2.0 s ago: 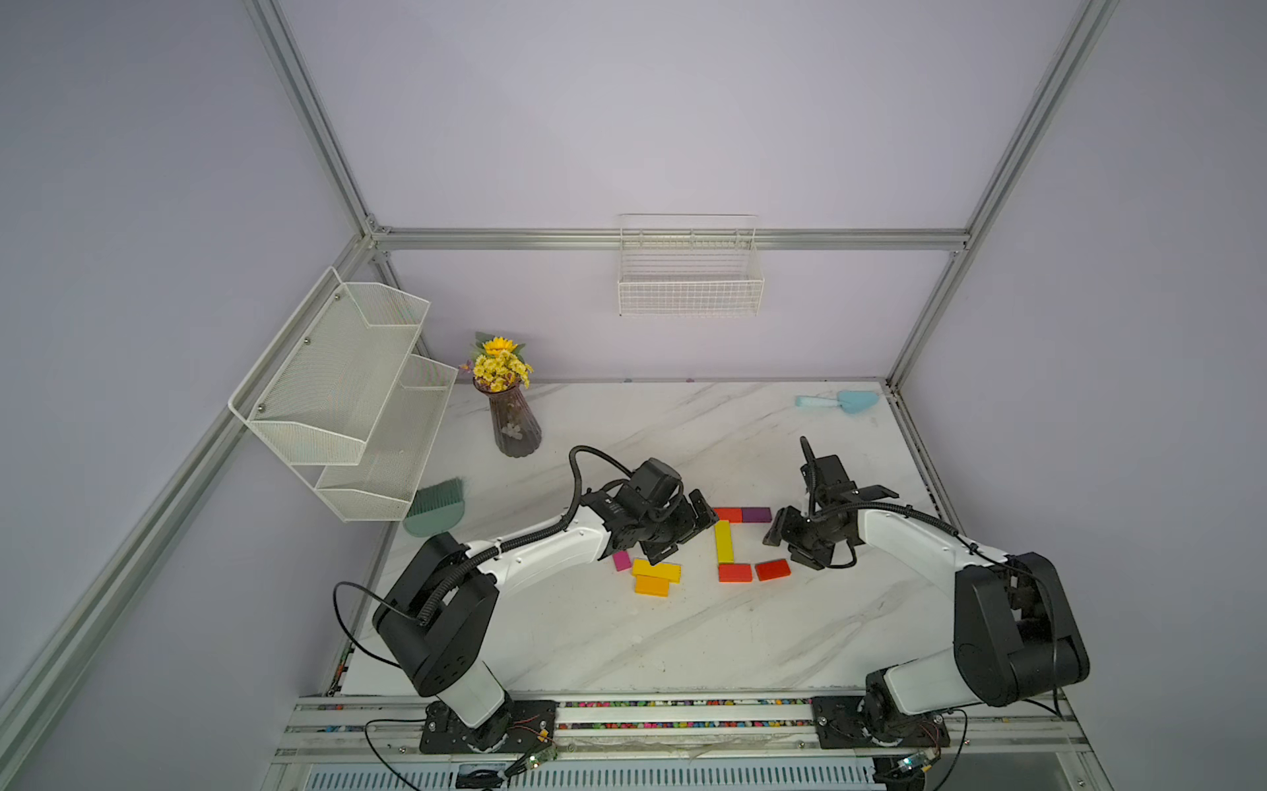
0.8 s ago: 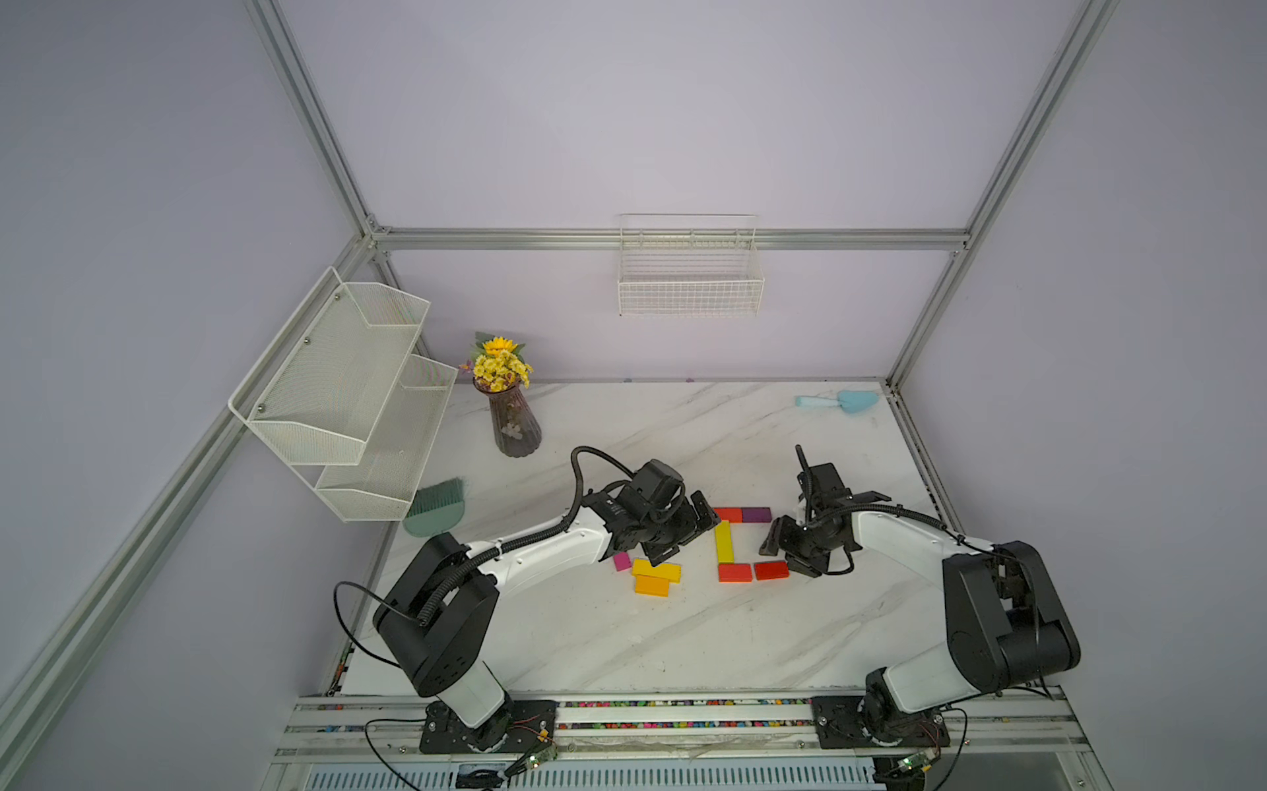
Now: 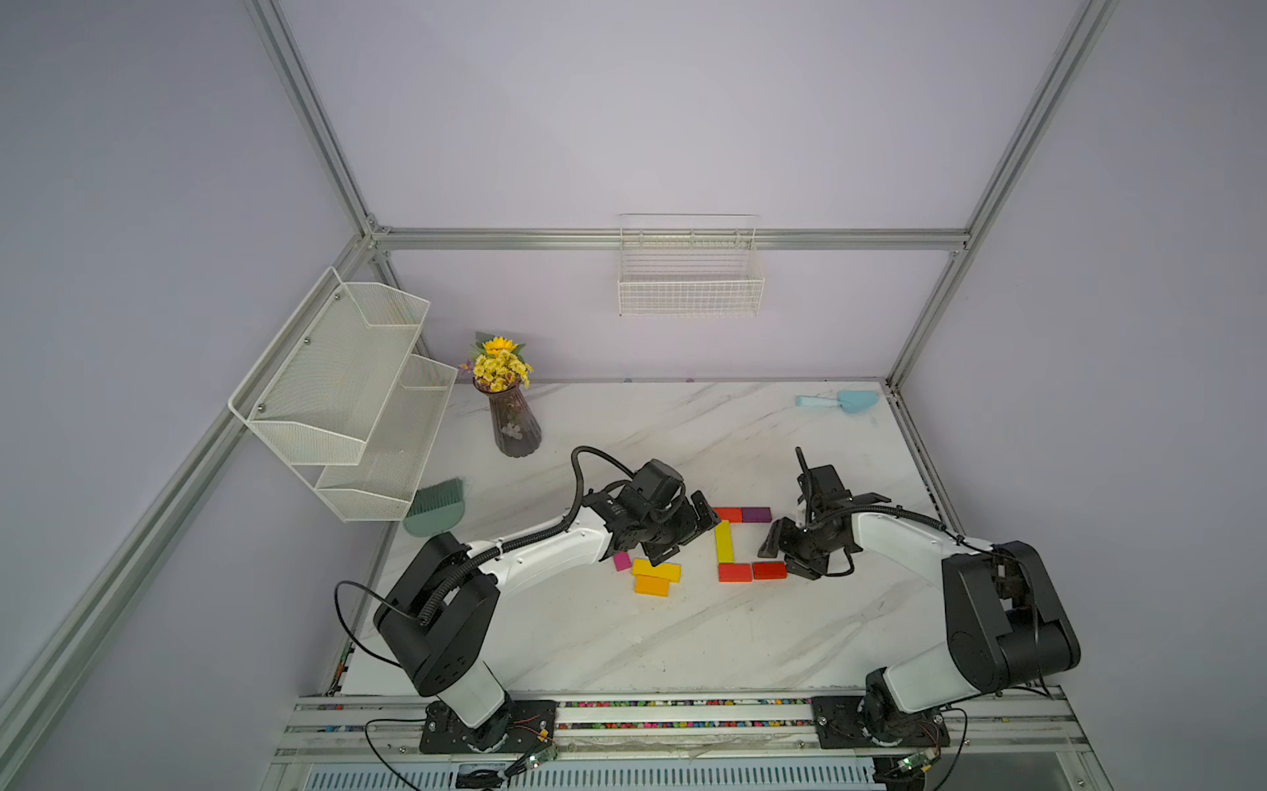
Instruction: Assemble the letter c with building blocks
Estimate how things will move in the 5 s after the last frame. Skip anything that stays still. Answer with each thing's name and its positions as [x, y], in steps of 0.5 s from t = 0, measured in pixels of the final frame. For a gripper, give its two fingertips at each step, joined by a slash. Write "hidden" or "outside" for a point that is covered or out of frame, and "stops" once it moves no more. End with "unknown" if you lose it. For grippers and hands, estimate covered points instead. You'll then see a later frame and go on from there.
robot's right gripper: [759, 554]/[784, 569] [757, 554]/[782, 569] [758, 552]/[783, 567] [749, 530]/[773, 545] [734, 540]/[758, 554] [731, 543]/[755, 556] [731, 543]/[755, 557] [730, 543]/[754, 557] [729, 545]/[754, 559] [730, 543]/[755, 558] [747, 529]/[774, 547]

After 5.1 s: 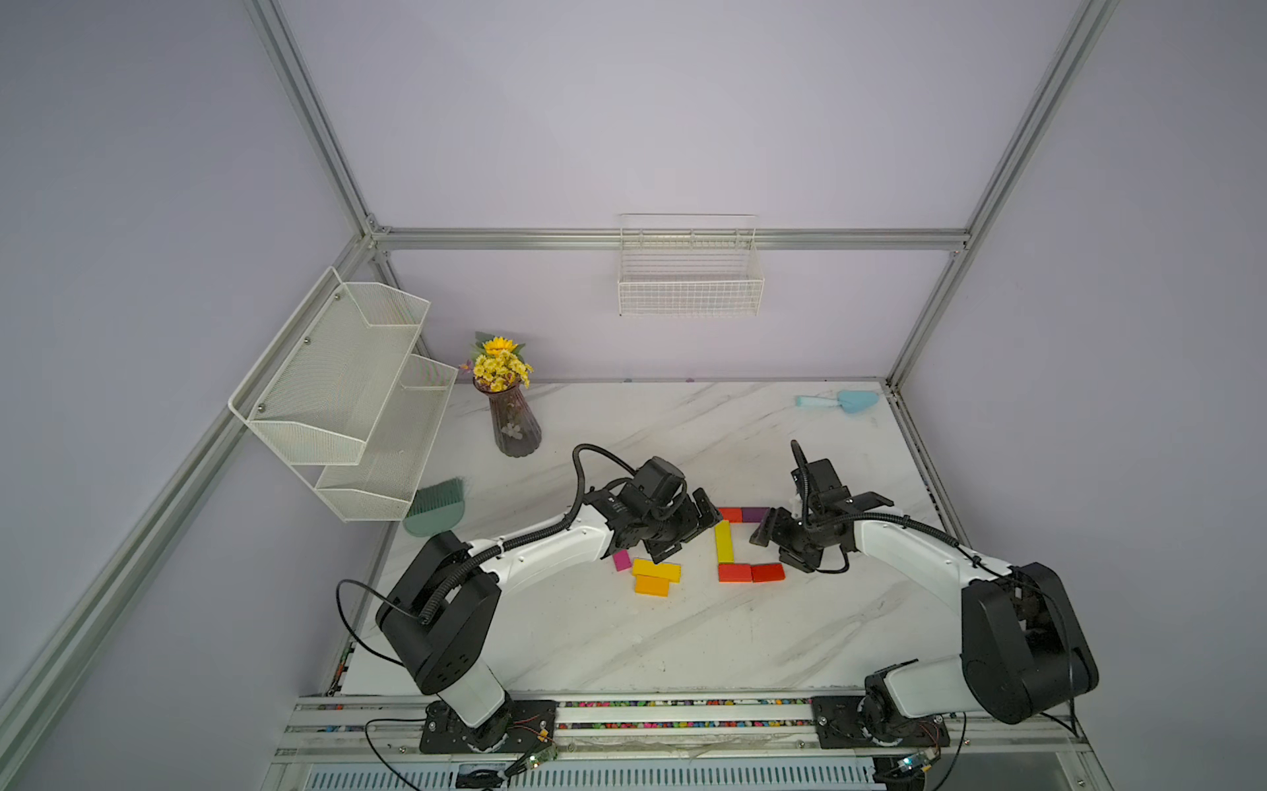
robot's left gripper: [683, 545]/[722, 517] [683, 545]/[722, 517] [683, 544]/[722, 517] [683, 544]/[722, 517] [685, 546]/[724, 519] [707, 562]/[746, 534] [709, 568]/[746, 539] [707, 571]/[744, 541] [717, 566]/[754, 536] stops

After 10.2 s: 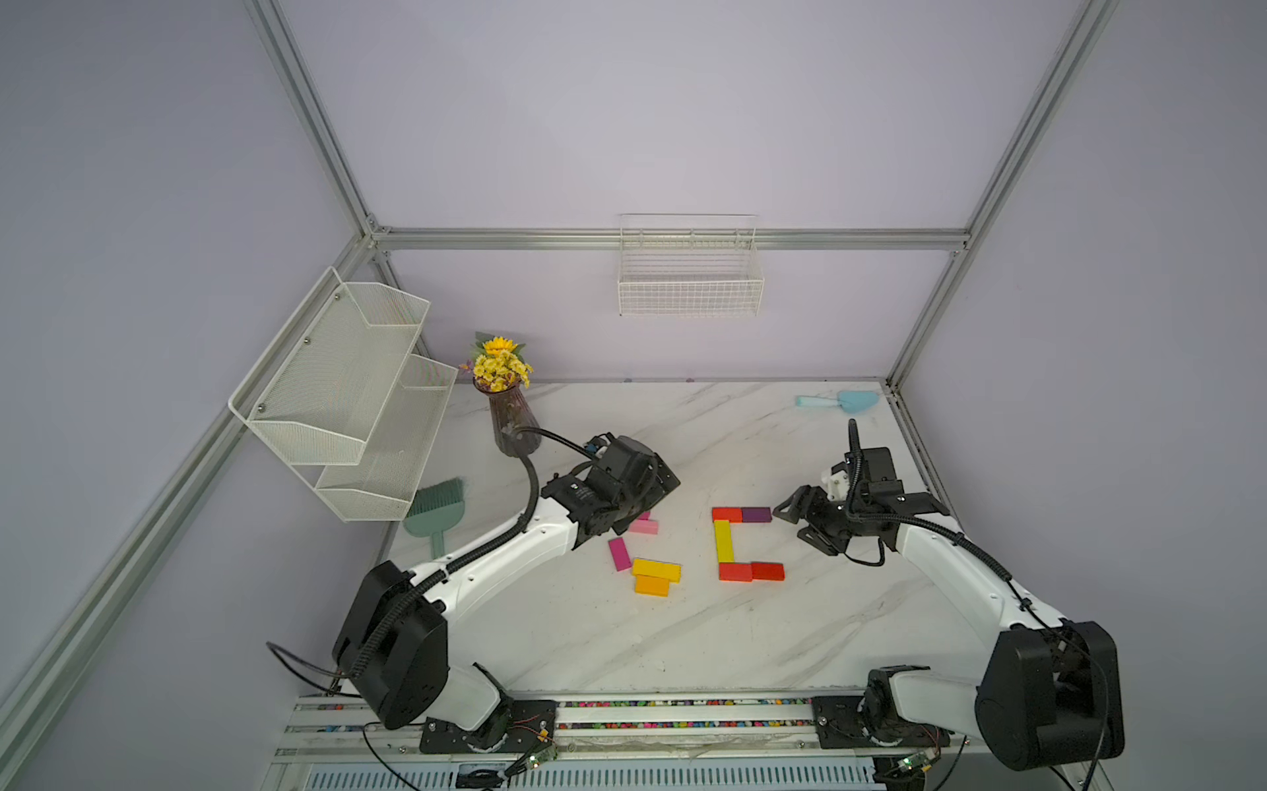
robot's left gripper: [633, 507]/[671, 474] [558, 516]/[597, 485] [557, 529]/[594, 498] [554, 522]/[589, 489] [571, 506]/[603, 474] [614, 517]/[650, 490] [644, 522]/[680, 494] [636, 500]/[678, 480] [616, 516]/[661, 504] [617, 519]/[659, 509] [628, 514]/[653, 509]
robot's right gripper: [773, 512]/[796, 533] [679, 494]/[704, 507] [627, 504]/[651, 510] [621, 528]/[642, 530] [628, 521]/[654, 527] [688, 496]/[715, 509] [712, 494]/[738, 508] stops

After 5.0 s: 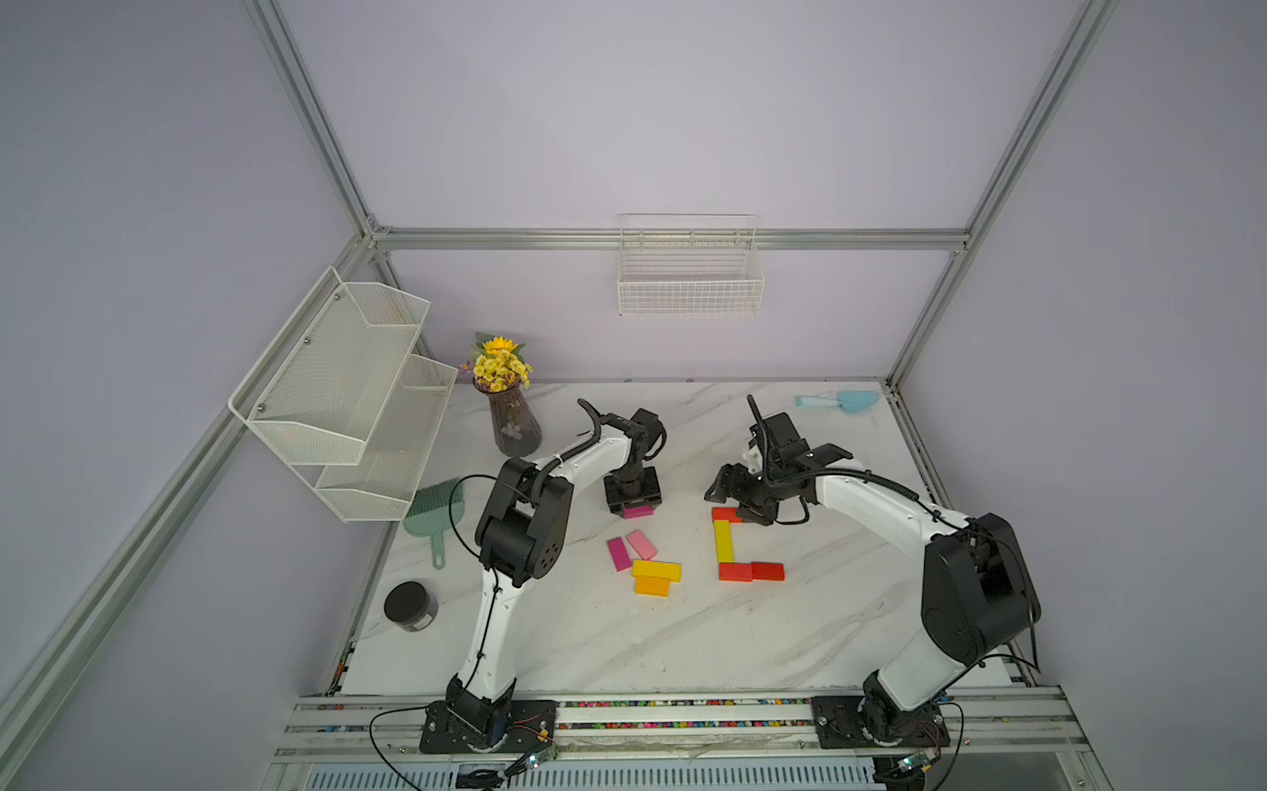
robot's left gripper: [628, 514]/[653, 509] [647, 510]/[673, 507] [645, 518]/[675, 515] [637, 516]/[683, 511] [627, 520]/[676, 520] [620, 537]/[667, 548] [621, 540]/[662, 553] [619, 541]/[657, 556] [618, 535]/[655, 548] [623, 538]/[653, 547] [608, 535]/[638, 537]
robot's right gripper: [705, 497]/[735, 513] [705, 497]/[735, 513] [705, 496]/[735, 513] [706, 498]/[735, 514] [709, 505]/[743, 525] [712, 519]/[749, 540] stops

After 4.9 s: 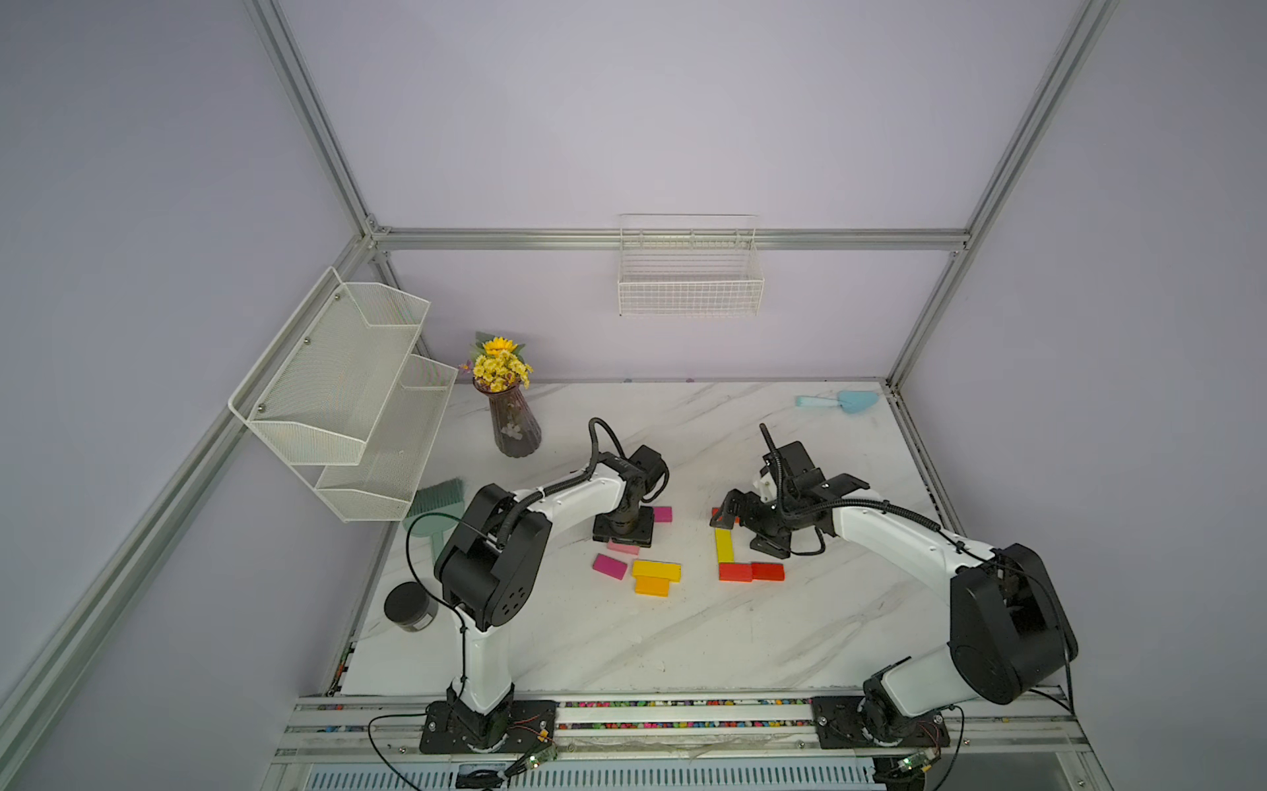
light pink block: [624, 546] [616, 524] [617, 516] [618, 516] [618, 516] [618, 516] [621, 516] stops
robot's left gripper: [611, 539]/[641, 543] [603, 513]/[633, 511] [601, 517]/[638, 514] [586, 511]/[631, 499] [582, 521]/[624, 501] [597, 514]/[634, 489] [607, 518]/[640, 491] stops
robot's right gripper: [712, 522]/[749, 545] [711, 524]/[748, 546] [709, 519]/[746, 542] [703, 508]/[739, 530] [670, 500]/[703, 523] [658, 500]/[690, 525] [653, 489]/[684, 515] stops

